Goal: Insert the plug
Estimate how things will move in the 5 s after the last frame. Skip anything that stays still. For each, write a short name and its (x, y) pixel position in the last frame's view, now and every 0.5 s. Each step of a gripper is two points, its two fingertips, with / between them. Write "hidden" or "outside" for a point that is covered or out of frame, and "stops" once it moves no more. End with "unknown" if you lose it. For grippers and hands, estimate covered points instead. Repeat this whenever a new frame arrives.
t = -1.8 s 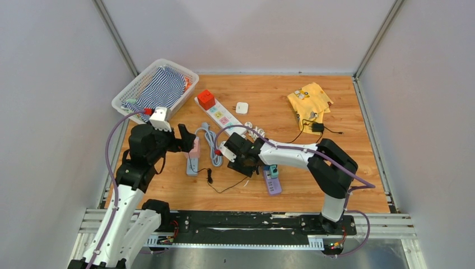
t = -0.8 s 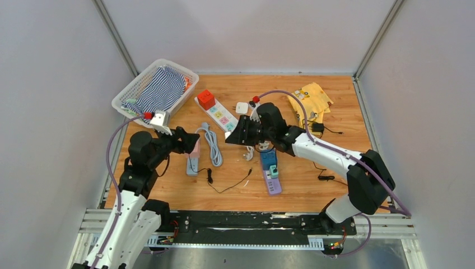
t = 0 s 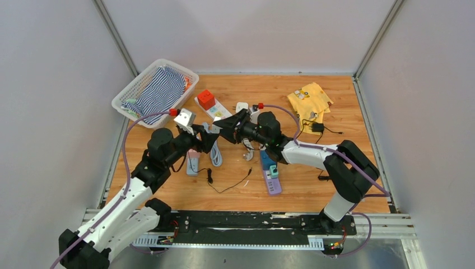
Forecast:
robot's left gripper: (204, 126)/(218, 133) (211, 120)/(223, 126) (217, 122)/(221, 124) (216, 124)/(221, 126) (215, 114)/(220, 115) (203, 100)/(208, 99) (210, 98)/(215, 97) (206, 92)/(210, 89) (204, 97)/(207, 93) (205, 99)/(207, 95) (206, 104)/(211, 103)
robot's right gripper: (213, 124)/(215, 131) (214, 120)/(215, 128) (214, 119)/(215, 126) (222, 125)/(225, 140) (240, 135)/(253, 141) (254, 139)/(268, 144) (255, 140)/(270, 146) (257, 140)/(273, 146) (259, 139)/(275, 144) (261, 138)/(278, 142) (261, 138)/(279, 140)

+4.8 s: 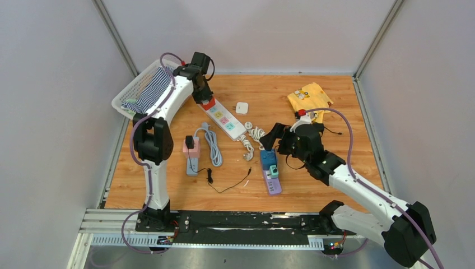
small white plug: hidden (239, 117) (242, 122) (243, 129) (243, 132) (232, 134) (207, 149) hidden hidden (185, 167) (185, 167)
robot's left gripper: (204, 102)/(208, 100) (220, 117)/(224, 118) (237, 124)/(240, 126) (241, 131)/(244, 133) (238, 135)/(241, 137) (234, 135)/(237, 137) (202, 153)/(206, 155) (173, 158)/(178, 158) (182, 165)/(186, 166) (184, 167)/(189, 168) (184, 168)/(188, 169)
robot's right gripper: (261, 138)/(278, 141) (255, 133)/(271, 131) (247, 138)/(258, 118) (238, 142)/(242, 122) (236, 137)/(239, 125) (234, 138)/(237, 126) (238, 150)/(244, 128) (242, 152)/(250, 130) (244, 152)/(252, 130) (247, 150)/(256, 128) (249, 150)/(258, 128)

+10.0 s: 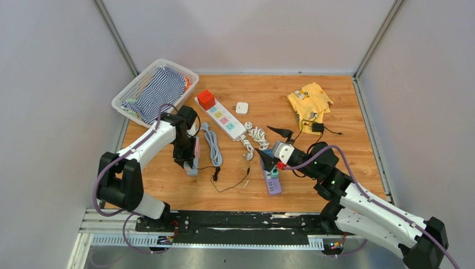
small white plug: (187, 165) (187, 165) (187, 164) (186, 163) (181, 159) hidden hidden hidden hidden (194, 146) (193, 143)
light blue power strip with pink cube adapter: (193, 156) (193, 156) (193, 156) (193, 156) (193, 156) (193, 156) (193, 155) (195, 153) (198, 149) (202, 142) (203, 141)
white power strip with red cube adapter: (221, 117) (221, 117) (221, 117) (221, 117) (221, 117) (221, 117) (221, 117) (221, 117) (224, 115) (230, 111) (231, 111)
coiled light blue cable: (212, 146) (212, 146) (212, 146) (212, 146) (212, 146) (212, 146) (213, 146) (214, 146) (218, 145) (224, 142) (225, 141)
robot's left gripper: (186, 167)/(191, 167) (186, 167)/(190, 167) (186, 167)/(190, 167) (185, 164)/(190, 164) (180, 159)/(185, 158) (174, 160)/(179, 159) (174, 163)/(179, 162) (179, 162)/(184, 161) (189, 151)/(194, 151) (189, 150)/(193, 152) (188, 141)/(192, 142)
robot's right gripper: (255, 147)/(266, 126) (256, 147)/(266, 126) (256, 147)/(266, 126) (252, 149)/(264, 127) (233, 144)/(241, 124) (202, 147)/(205, 126) (190, 154)/(188, 134) (188, 151)/(188, 138) (200, 145)/(204, 132) (204, 136)/(211, 126) (204, 138)/(214, 122)

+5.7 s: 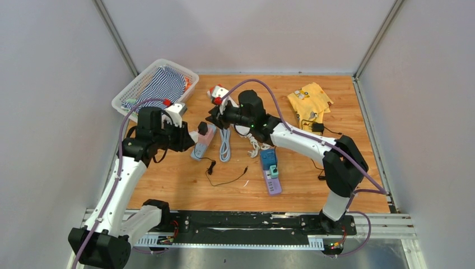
robot's right gripper: (205, 119)/(207, 114) (197, 140)/(199, 135) (199, 151)/(203, 140) (202, 151)/(204, 132) (196, 146)/(197, 136) (192, 144)/(196, 134) (191, 145)/(197, 134) (197, 153)/(207, 135) (207, 147)/(217, 133) (209, 140)/(221, 125) (211, 137)/(223, 123)

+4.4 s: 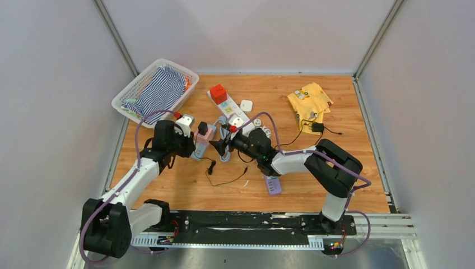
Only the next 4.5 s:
robot's right gripper: (209, 140)/(221, 126) (210, 137)/(223, 123) (212, 137)/(224, 122) (212, 137)/(225, 123) (214, 137)/(226, 122) (214, 136)/(227, 122) (218, 134)/(232, 120) (221, 133)/(236, 119) stops

